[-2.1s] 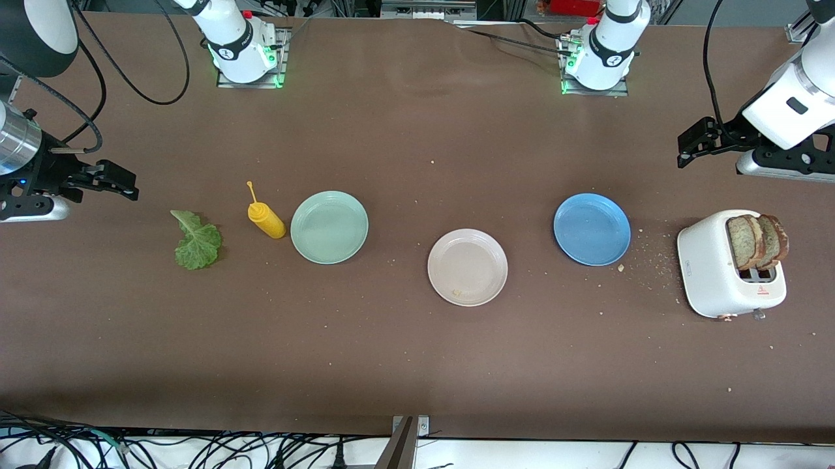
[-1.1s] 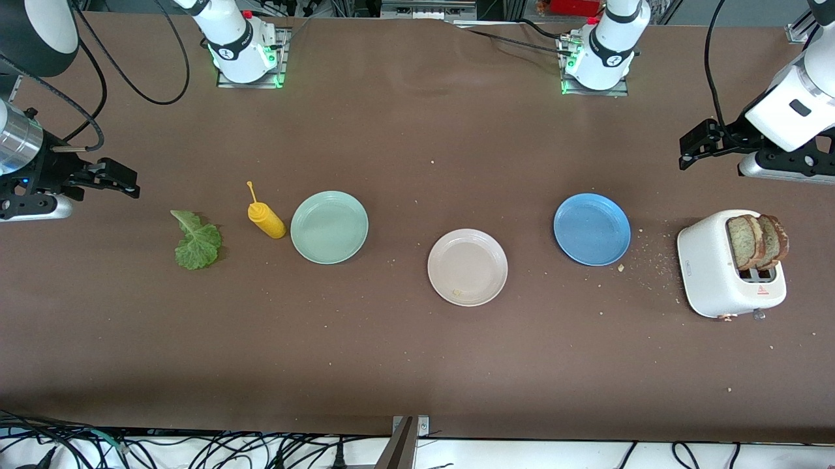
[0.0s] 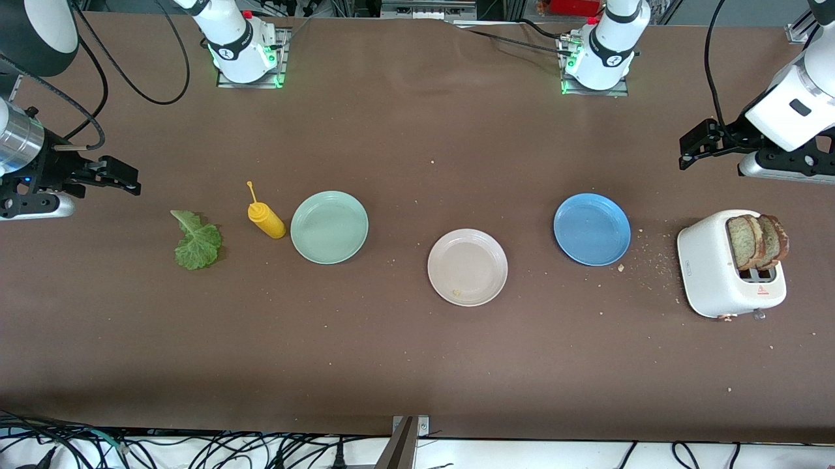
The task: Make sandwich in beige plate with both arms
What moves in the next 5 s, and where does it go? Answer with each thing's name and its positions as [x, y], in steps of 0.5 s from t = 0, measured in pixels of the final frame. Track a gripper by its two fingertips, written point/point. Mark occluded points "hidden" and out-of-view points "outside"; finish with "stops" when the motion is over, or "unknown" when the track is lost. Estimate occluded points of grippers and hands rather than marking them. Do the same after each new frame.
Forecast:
robot's left gripper: [683, 164]/[737, 170] [683, 165]/[737, 170] [683, 165]/[737, 170] [683, 165]/[737, 170] [683, 165]/[737, 170] [683, 165]/[737, 170] [683, 165]/[737, 170] [703, 168]/[760, 171] [727, 178]/[784, 177] [774, 197]/[828, 195] [809, 220]/outside

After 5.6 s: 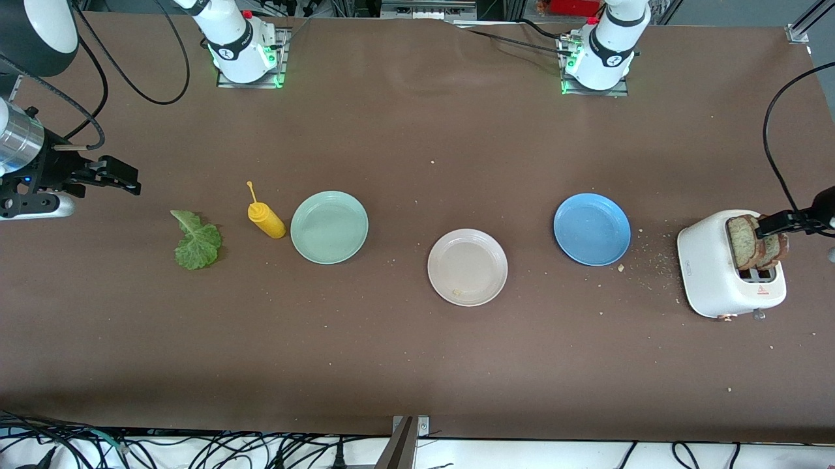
slice of bread: [737, 245] [737, 245] [737, 245] [739, 244] [747, 235] [746, 224] [692, 217] [601, 206] [532, 201] [501, 215] [485, 237]
robot's left gripper: [761, 233]/[806, 229] [741, 242]/[784, 239] [728, 244]/[764, 242] [747, 242]/[753, 242] [762, 231]/[766, 230] [774, 216]/[779, 215] [709, 208]/[714, 208] [608, 200]/[612, 201] [543, 199]/[546, 200] [510, 232]/[512, 232] [482, 260]/[484, 261]
robot's right gripper: [86, 193]/[136, 190] [86, 193]/[136, 190] [86, 193]/[136, 190] [86, 193]/[136, 190] [86, 193]/[136, 190] [86, 193]/[136, 190] [86, 193]/[136, 190] [86, 193]/[136, 190] [86, 193]/[136, 190] [113, 196]/[158, 192] [151, 214]/[190, 204]

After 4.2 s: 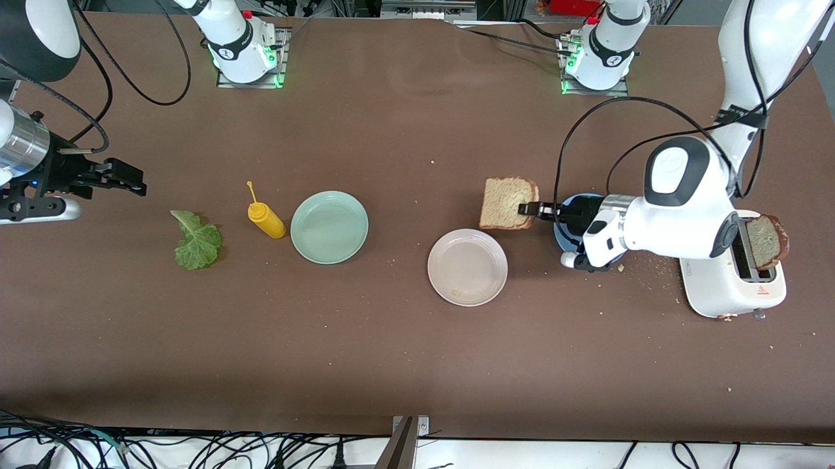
slice of bread: [509, 203] [493, 225] [477, 248] [470, 262] stops
robot's left gripper: [522, 207]/[525, 207] [494, 252]/[496, 253] [481, 263]/[482, 263] [478, 262]/[490, 267] [485, 264]/[506, 274] [501, 264]/[528, 278] [553, 247]/[591, 262] [637, 220]/[686, 231] [664, 208]/[719, 217] [679, 184]/[735, 192] [682, 167]/[738, 174]
robot's right gripper: [92, 194]/[141, 191] [138, 200]/[180, 195] [167, 223]/[199, 202] [192, 228]/[204, 192] [212, 221]/[210, 183] [230, 220]/[225, 184] [244, 219]/[239, 185] [256, 230]/[253, 196] [267, 235]/[264, 202] [278, 229]/[276, 210] [284, 240]/[283, 231]

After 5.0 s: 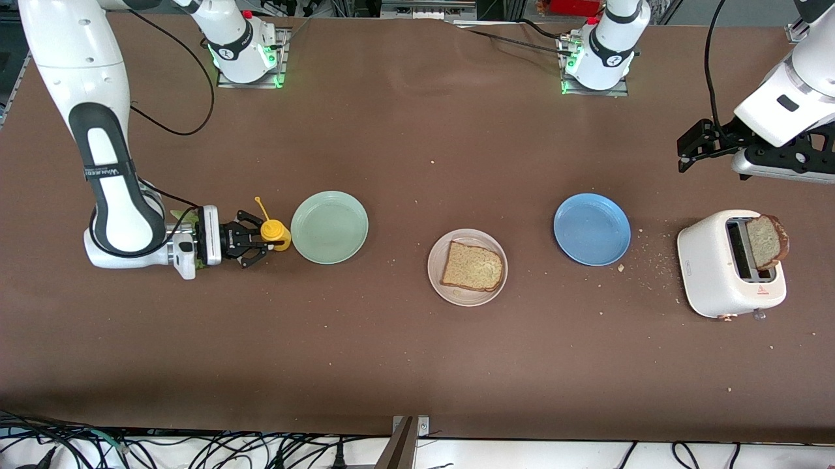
yellow mustard bottle: [274, 232] [307, 235] [357, 236] [389, 227] [392, 243] [393, 254] [391, 262] [381, 263] [343, 266] [288, 246] [257, 223]
robot's right gripper: [284, 240]/[283, 231] [303, 239]/[303, 237] [346, 240]/[346, 238] [385, 228]/[385, 227] [383, 249]/[384, 247] [386, 261]/[387, 260] [387, 265]/[388, 264] [373, 269]/[373, 267] [323, 268]/[323, 266] [279, 250]/[278, 248] [264, 224]/[264, 222]

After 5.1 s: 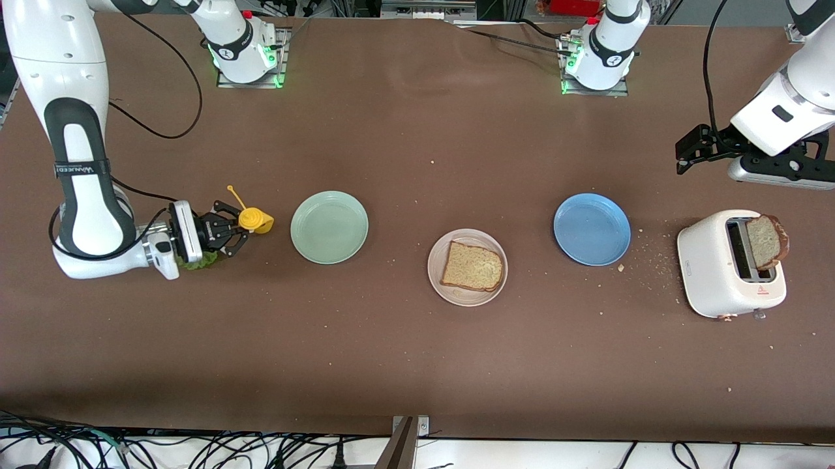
robot's right gripper: [264, 221]/[264, 219] [262, 207]/[262, 205] [263, 207]/[262, 205] [264, 217]/[259, 197] [234, 230]/[227, 201] [183, 235]/[181, 203] [120, 219]/[135, 185] [104, 217]/[138, 196] [148, 230]/[182, 215] [162, 231]/[192, 213] [178, 234]/[198, 222]

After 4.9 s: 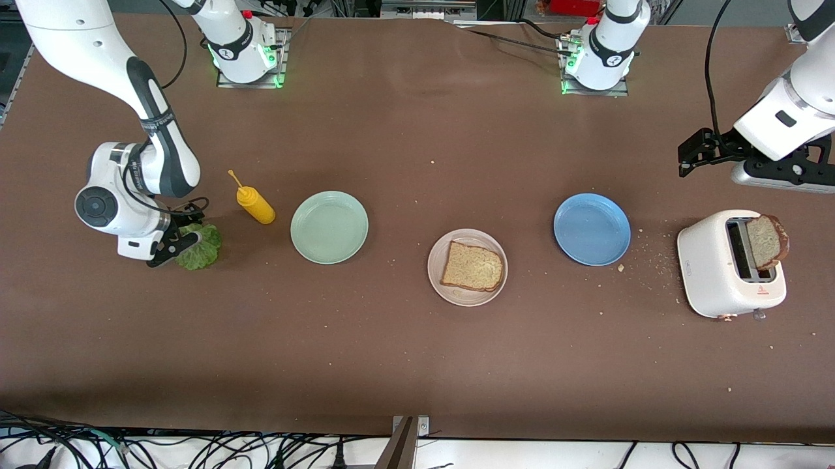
green lettuce leaf: [197, 241] [193, 247] [174, 244] [222, 226] [338, 206] [438, 212] [443, 234] [449, 255] [454, 268] [460, 270] [466, 271]
robot's right gripper: [174, 235]/[197, 221] [184, 232]/[187, 230] [163, 225]/[165, 223] [218, 199]/[220, 198] [354, 179]/[356, 180] [455, 195]/[457, 196] [475, 229]/[476, 230] [476, 251]/[477, 253] [478, 259]/[479, 260] [483, 256]/[485, 260] [481, 246]/[495, 268]

